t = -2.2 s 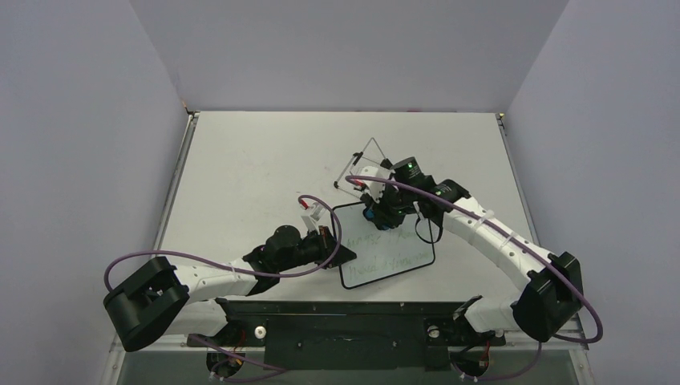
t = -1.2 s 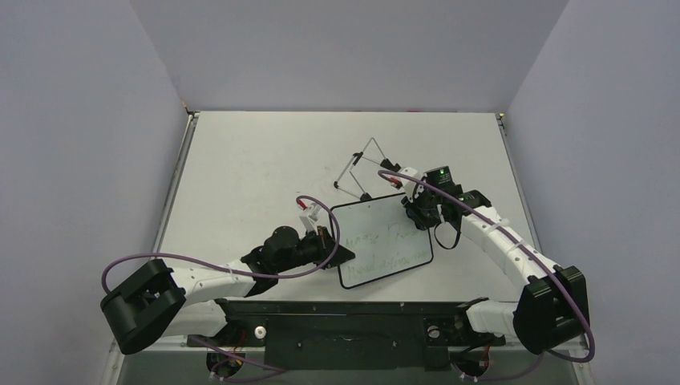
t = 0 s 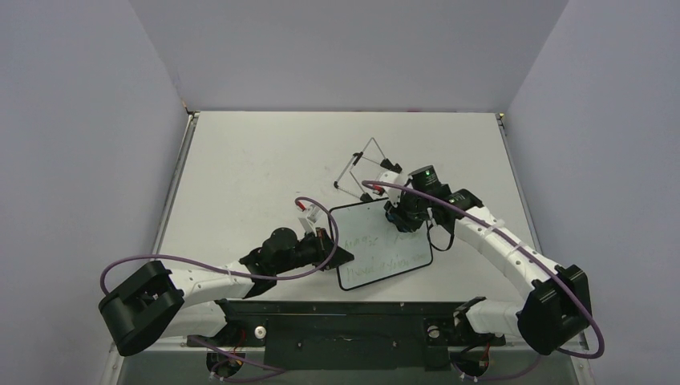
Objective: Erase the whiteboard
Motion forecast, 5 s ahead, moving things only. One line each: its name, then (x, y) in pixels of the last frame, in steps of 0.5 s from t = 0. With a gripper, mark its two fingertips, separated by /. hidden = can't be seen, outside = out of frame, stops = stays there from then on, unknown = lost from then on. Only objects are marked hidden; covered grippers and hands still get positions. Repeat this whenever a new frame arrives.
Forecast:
blue eraser: (397, 217) (398, 210) (383, 217) (357, 212) (346, 220) (392, 216) (420, 209) (403, 207) (370, 217) (362, 214) (377, 214)
robot's right gripper: (397, 224)/(398, 221) (408, 208)/(411, 206) (374, 225)/(375, 223) (361, 216)/(363, 214) (348, 223)/(349, 220) (399, 219)/(401, 217) (417, 215)/(419, 213) (411, 211)/(413, 209) (361, 211)/(362, 208) (351, 227)/(352, 224) (376, 218)/(377, 215)

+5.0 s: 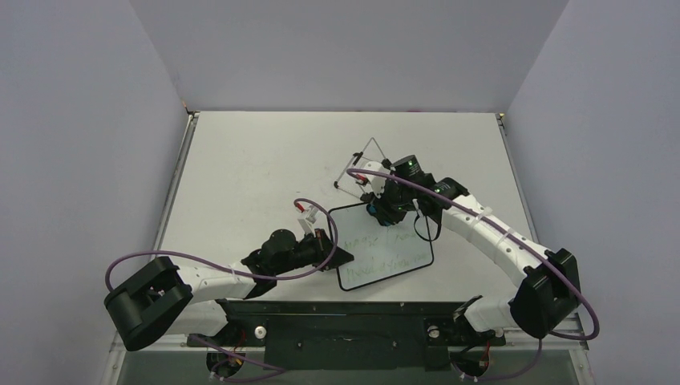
blue eraser: (378, 214) (365, 222) (366, 223) (376, 223) (392, 224) (401, 211) (387, 225) (387, 210) (365, 210) (376, 213) (390, 217)
robot's right gripper: (378, 217)/(380, 215) (362, 233)/(363, 230) (391, 219)/(393, 217) (378, 220)/(379, 218) (393, 229)/(395, 227) (400, 214)/(402, 211) (389, 230)/(390, 227) (410, 214)/(412, 212) (364, 212)/(365, 209) (370, 233)/(371, 230) (398, 214)/(400, 212)

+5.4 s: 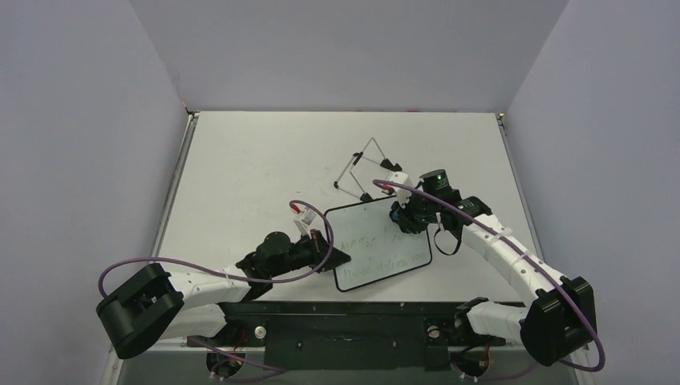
black-framed whiteboard: (378, 241) (377, 229) (375, 200) (368, 173) (371, 197) (374, 217) (381, 212) stops
blue eraser: (401, 220) (437, 204) (452, 207) (451, 208) (445, 211) (440, 214) (440, 215) (440, 216) (441, 216) (454, 225) (449, 229)
robot's left gripper: (351, 257)/(351, 257) (348, 249)/(348, 249) (349, 223)/(349, 223) (345, 199)/(345, 199) (347, 214)/(347, 214) (350, 238)/(350, 238) stops
robot's right gripper: (401, 223)/(403, 221) (438, 208)/(440, 206) (448, 211)/(451, 209) (448, 211)/(451, 209) (443, 214)/(445, 212) (437, 218)/(439, 216) (437, 219)/(438, 217) (437, 219)/(439, 218) (440, 220)/(443, 219) (452, 225)/(455, 225) (444, 231)/(465, 228)

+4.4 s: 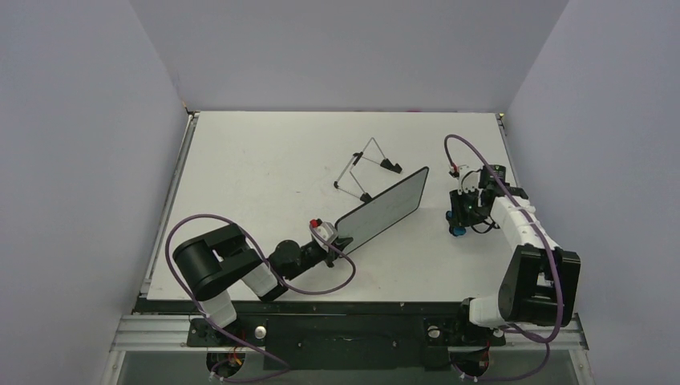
black-framed whiteboard: (380, 213) (380, 214) (381, 217) (382, 220) (384, 222) (386, 223) (385, 223) (380, 222) (365, 220) (360, 220) (358, 221)
robot's left gripper: (352, 238)/(352, 238) (351, 239)/(351, 239) (352, 241)/(352, 241) (352, 243)/(352, 243) (353, 245)/(353, 245) (345, 229)/(349, 236) (351, 230)/(353, 233) (346, 230)/(346, 230) (334, 228)/(334, 228) (328, 229)/(328, 229) (328, 229)/(328, 229)
robot's right gripper: (451, 225)/(454, 225) (445, 230)/(462, 228) (446, 212)/(464, 189) (400, 212)/(394, 185) (390, 207)/(390, 207) (392, 210)/(391, 210) (392, 210)/(391, 210) (394, 208)/(393, 182) (440, 226)/(460, 220) (444, 227)/(460, 225) (448, 230)/(450, 230)

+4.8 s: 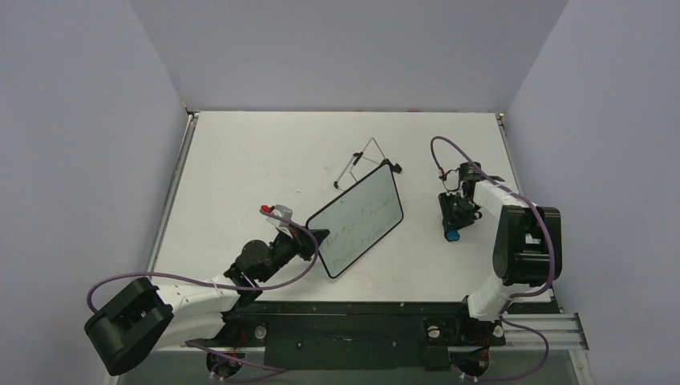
black-framed whiteboard: (357, 220) (360, 222) (369, 227) (374, 229) (375, 227) (373, 224) (370, 223) (369, 226) stops
blue eraser: (450, 229) (430, 218) (403, 235) (373, 251) (357, 253) (357, 242) (356, 240) (354, 250) (357, 251) (357, 243) (356, 251)
robot's left gripper: (328, 229)/(328, 229) (330, 229)/(330, 229) (341, 232)/(341, 232) (343, 230)/(343, 230) (343, 228)/(343, 228) (343, 227)/(343, 227) (341, 229)/(341, 229) stops
robot's right gripper: (447, 231)/(452, 231) (427, 220)/(429, 218) (389, 250)/(389, 246) (366, 259)/(365, 256) (358, 244)/(358, 241) (350, 248)/(350, 245) (352, 256)/(352, 253) (360, 252)/(360, 249) (359, 250)/(359, 246) (355, 254)/(355, 250) (359, 258)/(358, 255)

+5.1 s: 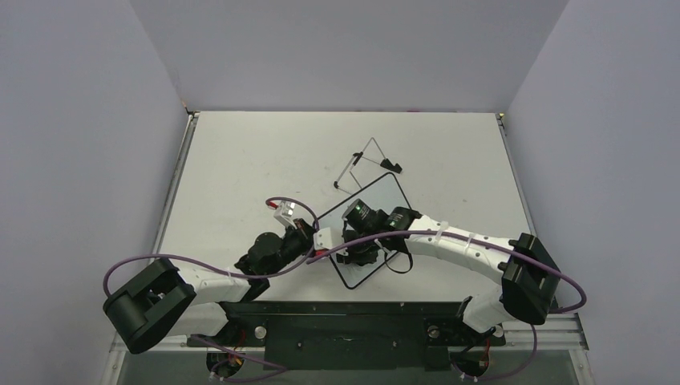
blue eraser: (356, 255) (363, 247) (365, 251) (366, 245) (367, 233) (365, 238) (364, 244) (370, 240) (376, 237) (362, 250) (368, 248)
robot's right gripper: (356, 260)/(355, 257) (362, 252)/(362, 249) (357, 241)/(358, 237) (361, 261)/(361, 257) (367, 252)/(367, 248) (371, 244)/(371, 241) (365, 261)/(364, 257) (367, 258)/(366, 255) (373, 243)/(373, 240) (361, 250)/(361, 247) (368, 258)/(368, 255)

